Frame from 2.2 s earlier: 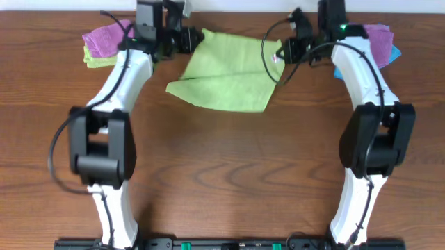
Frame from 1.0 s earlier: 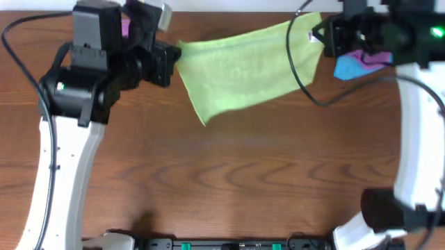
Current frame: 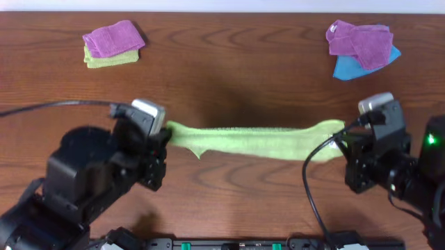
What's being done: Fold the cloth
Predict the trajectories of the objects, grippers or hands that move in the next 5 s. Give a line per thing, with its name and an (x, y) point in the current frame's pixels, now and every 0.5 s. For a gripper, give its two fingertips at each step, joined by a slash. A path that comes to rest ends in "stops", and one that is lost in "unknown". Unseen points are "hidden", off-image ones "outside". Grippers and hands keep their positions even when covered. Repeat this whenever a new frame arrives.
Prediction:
light green cloth: (255, 142) (245, 157) (248, 133) (242, 128) (237, 123) (233, 117) (229, 111) (226, 107) stops
robot's left gripper: (168, 128)/(169, 129) (175, 129)/(176, 130) (189, 112)/(190, 112) (179, 106)/(180, 107) (180, 94)/(181, 95) (179, 82)/(180, 82) (175, 64)/(176, 64) (161, 64)/(191, 62) (140, 98)/(177, 95) (151, 140)/(182, 135) (170, 143)/(197, 137)
robot's right gripper: (334, 134)/(334, 134) (316, 139)/(316, 139) (299, 122)/(299, 122) (296, 116)/(296, 116) (292, 104)/(292, 104) (282, 89)/(282, 89) (274, 77)/(274, 77) (260, 74)/(287, 72) (286, 98)/(315, 91) (280, 134)/(311, 128) (269, 136)/(295, 134)

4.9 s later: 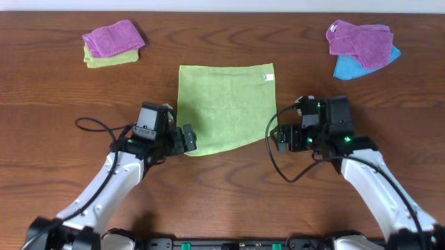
light green cloth: (226, 107) (226, 107) (226, 107) (226, 107) (226, 107) (226, 107) (227, 106) (230, 99) (233, 95) stops
robot's left gripper: (167, 143)/(196, 136) (177, 144)/(195, 140) (173, 146)/(195, 140) (176, 149)/(198, 144) (175, 147)/(193, 142) (179, 145)/(196, 141) (189, 144)/(189, 144) (195, 112)/(195, 111) (197, 87)/(198, 87) (197, 81)/(197, 81) (197, 81)/(197, 81)
robot's right gripper: (270, 134)/(297, 132) (281, 128)/(306, 129) (279, 126)/(302, 128) (279, 127)/(301, 129) (278, 131)/(299, 133) (277, 130)/(298, 132) (278, 129)/(298, 131) (278, 133)/(298, 134) (268, 132)/(285, 133) (263, 134)/(277, 134) (276, 148)/(293, 144)

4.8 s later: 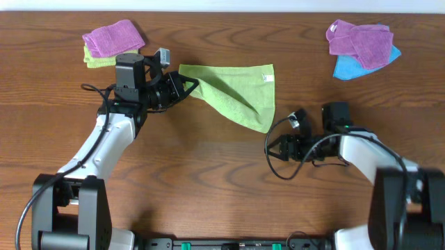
light green cloth: (235, 93) (235, 93) (235, 93) (235, 93) (235, 93) (235, 93) (234, 93) (231, 90) (228, 86) stops
robot's left gripper: (197, 81)/(197, 81) (197, 82)/(197, 82) (197, 82)/(197, 82) (197, 82)/(197, 82) (196, 82)/(197, 82) (196, 82)/(196, 82) (196, 82)/(196, 81) (195, 81)/(195, 81) (185, 77)/(186, 77) (185, 79)/(185, 79) (187, 70)/(188, 70)
robot's right gripper: (266, 151)/(280, 152) (276, 152)/(295, 147) (269, 142)/(283, 142) (262, 142)/(276, 142) (256, 133)/(267, 133) (255, 132)/(266, 132) (257, 131)/(263, 132) (256, 119)/(256, 119) (273, 102)/(273, 102) (277, 89)/(277, 89) (276, 88)/(276, 88)

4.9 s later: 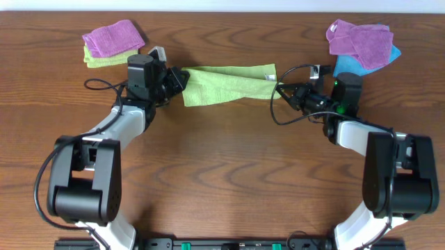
robot's left gripper: (188, 72)/(188, 72) (181, 63)/(182, 63) (183, 64)/(183, 63) (184, 69)/(184, 69) (183, 74)/(183, 74) (176, 80)/(189, 74) (179, 72)/(200, 64) (157, 73)/(189, 76) (171, 61)/(202, 68) (197, 63)/(197, 63) (192, 71)/(193, 71)
robot's right gripper: (277, 88)/(277, 88) (270, 89)/(270, 89) (270, 84)/(270, 84) (270, 87)/(270, 87) (272, 85)/(272, 85) (266, 73)/(279, 82) (268, 65)/(280, 77) (276, 74)/(304, 79) (298, 77)/(315, 75) (293, 75)/(312, 73) (286, 81)/(306, 80)

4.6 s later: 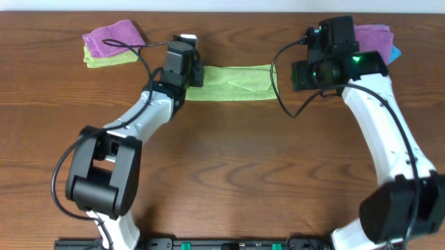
robot's left gripper: (192, 62)/(192, 62) (193, 72)/(194, 73) (196, 79)/(196, 79) (198, 82)/(198, 82) (198, 82)/(198, 82) (198, 82)/(198, 82) (198, 82)/(198, 82) (198, 82)/(198, 82) (201, 83)/(201, 83) (209, 88)/(209, 88) (215, 90)/(215, 90)
robot's right gripper: (291, 78)/(310, 76) (278, 79)/(303, 77) (268, 81)/(295, 79) (274, 85)/(300, 88) (265, 84)/(286, 87) (263, 83)/(281, 87) (254, 81)/(265, 86) (257, 91)/(257, 91) (265, 85)/(265, 85) (260, 77)/(260, 77) (249, 87)/(249, 87)

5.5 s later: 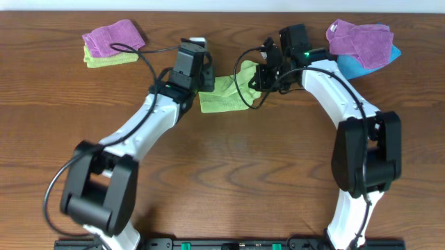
light green cloth: (228, 90) (223, 91) (221, 91) (219, 91) (214, 92) (214, 92) (214, 92) (214, 92) (214, 92) (221, 91) (227, 90)
robot's left gripper: (203, 68)/(203, 68) (160, 57)/(161, 57) (156, 68)/(157, 68) (155, 70)/(157, 70) (124, 67)/(127, 66) (124, 77)/(144, 74) (134, 93)/(166, 88) (155, 106)/(181, 101) (180, 108)/(202, 101) (202, 102)/(220, 94) (221, 106)/(222, 106)
robot's right gripper: (250, 84)/(250, 84) (239, 86)/(239, 86) (229, 89)/(229, 89) (213, 90)/(229, 86) (198, 100)/(221, 94) (215, 91)/(241, 87) (269, 78)/(309, 66) (322, 154)/(369, 146) (325, 178)/(370, 172) stops

